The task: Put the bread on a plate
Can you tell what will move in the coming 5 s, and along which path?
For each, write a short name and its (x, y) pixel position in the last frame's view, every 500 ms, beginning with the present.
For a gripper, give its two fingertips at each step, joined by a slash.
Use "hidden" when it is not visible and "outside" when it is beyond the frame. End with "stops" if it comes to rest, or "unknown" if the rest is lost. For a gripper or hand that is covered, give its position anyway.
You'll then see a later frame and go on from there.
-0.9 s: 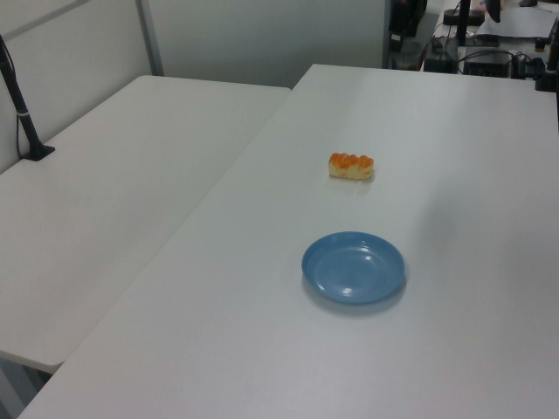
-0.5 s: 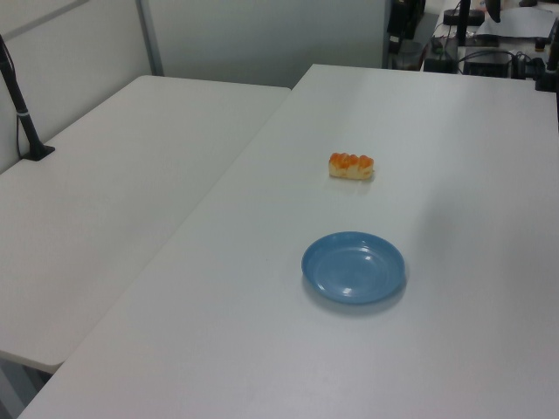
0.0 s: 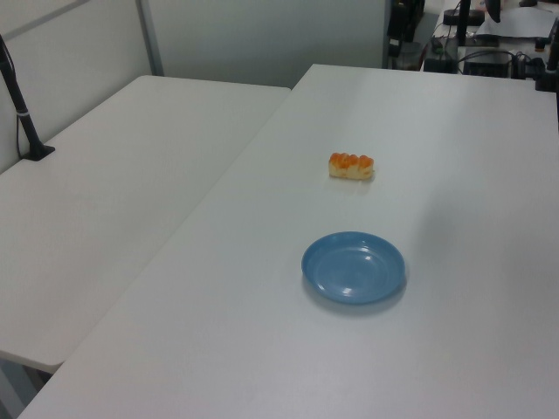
bread roll: (351, 167) (351, 167) (351, 167) (351, 167) (351, 167) (351, 167) (351, 167) (351, 167) (352, 166) (349, 164) (351, 154)
gripper: (406, 44)/(393, 58) (407, 43)/(394, 58) (410, 45)/(397, 60) (410, 45)/(397, 60) (406, 57)/(396, 70) (373, 95)/(363, 109) (361, 130)/(350, 146) (359, 144)/(348, 161) (359, 154)/(347, 171) (354, 166)/(349, 173) (357, 149)/(352, 156)

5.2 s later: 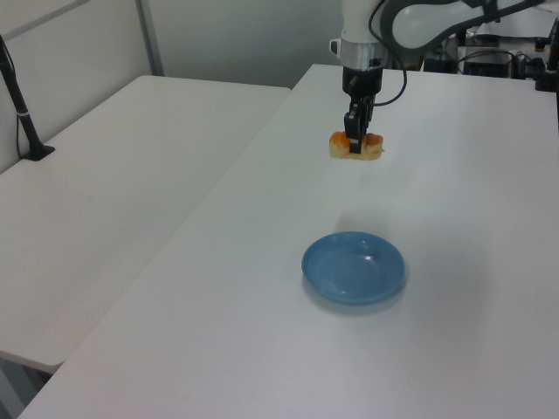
bread roll: (355, 146) (360, 192) (354, 239) (349, 248) (350, 262) stops
gripper: (359, 147)/(355, 154) (364, 190)/(358, 198) (359, 238)/(352, 247) (356, 245)/(346, 257) (361, 233)/(340, 258) (376, 149)/(355, 173) (427, 44)/(418, 65) (444, 7)/(429, 18) (426, 20)/(410, 30) (407, 47)/(390, 60) (412, 44)/(396, 57)

